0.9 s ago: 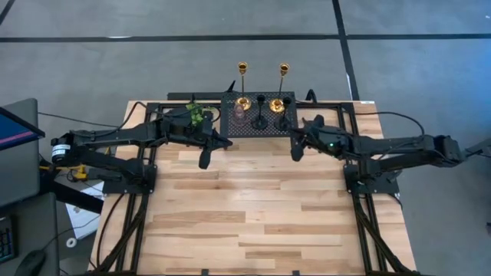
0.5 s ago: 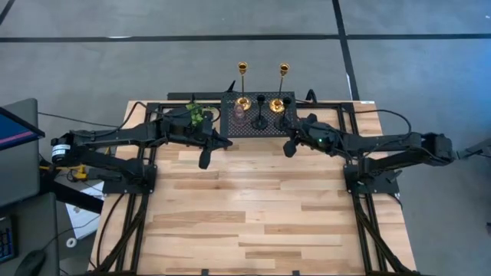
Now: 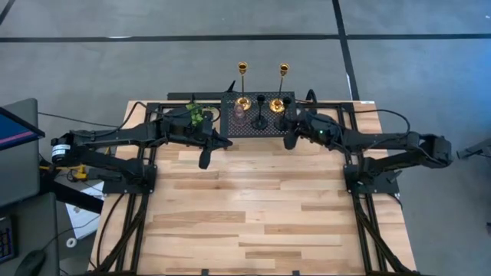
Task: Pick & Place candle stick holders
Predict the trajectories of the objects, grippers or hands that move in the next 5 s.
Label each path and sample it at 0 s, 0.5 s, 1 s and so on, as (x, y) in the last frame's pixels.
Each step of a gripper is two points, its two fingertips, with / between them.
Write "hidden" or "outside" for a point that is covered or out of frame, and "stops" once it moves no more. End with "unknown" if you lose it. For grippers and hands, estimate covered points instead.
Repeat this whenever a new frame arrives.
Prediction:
robot's left gripper: (231, 143)/(231, 143) (231, 143)/(231, 143) (226, 142)/(226, 142) (209, 146)/(209, 147) (203, 147)/(203, 147) (186, 148)/(186, 149) (179, 151)/(179, 151) (184, 155)/(184, 155) (191, 160)/(191, 160) (194, 163)/(194, 163) (194, 163)/(194, 163)
robot's right gripper: (282, 120)/(282, 120) (282, 117)/(282, 117) (283, 129)/(283, 129) (304, 132)/(304, 132) (324, 131)/(324, 131) (340, 129)/(340, 129) (351, 127)/(351, 127) (352, 128)/(352, 128) (346, 131)/(346, 131) (335, 137)/(335, 137) (320, 157)/(320, 157)

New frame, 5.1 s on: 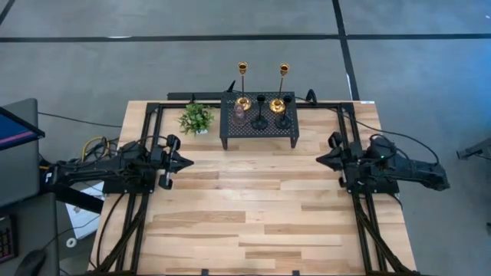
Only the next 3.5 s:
robot's left gripper: (194, 163)/(194, 163) (194, 163)/(194, 163) (196, 163)/(196, 163) (198, 162)/(197, 163) (201, 165)/(201, 165) (203, 168)/(203, 168) stops

